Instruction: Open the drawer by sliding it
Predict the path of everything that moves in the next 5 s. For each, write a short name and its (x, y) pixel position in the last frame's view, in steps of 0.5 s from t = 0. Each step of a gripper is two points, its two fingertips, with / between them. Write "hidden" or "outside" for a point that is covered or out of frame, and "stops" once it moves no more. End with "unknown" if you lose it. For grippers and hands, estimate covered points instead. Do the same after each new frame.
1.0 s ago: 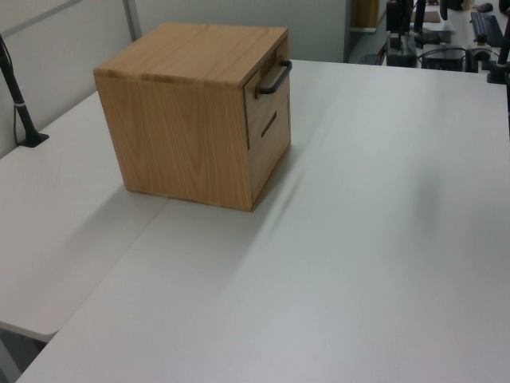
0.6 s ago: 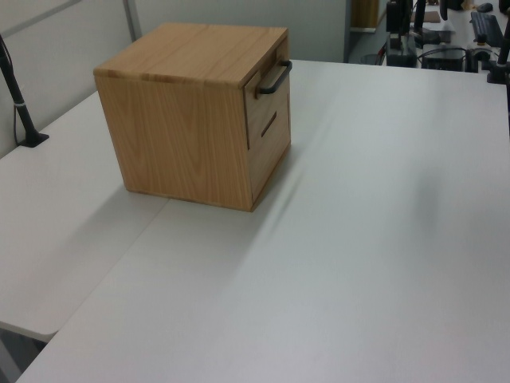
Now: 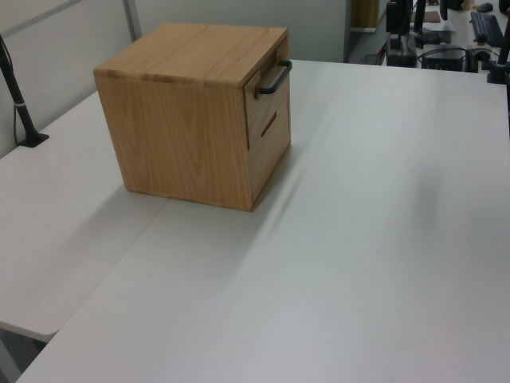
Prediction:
wooden drawer with black handle: (224, 93) (224, 93) (224, 93) (224, 93) (224, 93) (224, 93) (224, 93) (224, 93) (236, 94) (263, 96) (288, 98)
black robot gripper: (394, 49)/(406, 37) (392, 49)/(405, 37) (368, 44)/(393, 36) (324, 31)/(360, 43) (297, 43)/(328, 62) (278, 65)/(301, 80) (273, 77)/(285, 86) (275, 81)/(281, 86) (289, 82)/(294, 87) (319, 84)/(324, 89) (344, 86)/(351, 90)

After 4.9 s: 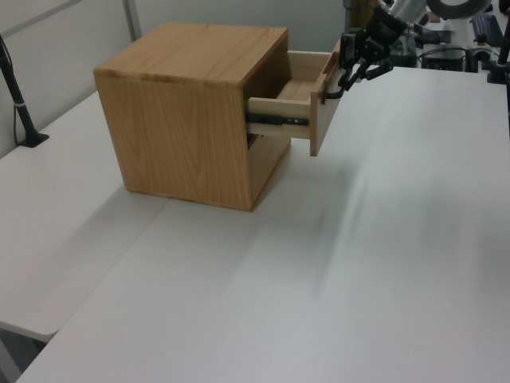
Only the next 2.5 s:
wooden drawer with black handle: (284, 97) (306, 99) (312, 101) stops
black robot gripper: (339, 85)/(347, 90) (363, 86)/(370, 91) (368, 81)/(391, 89) (390, 65)/(410, 68) (386, 64)/(400, 57) (382, 65)/(394, 51)

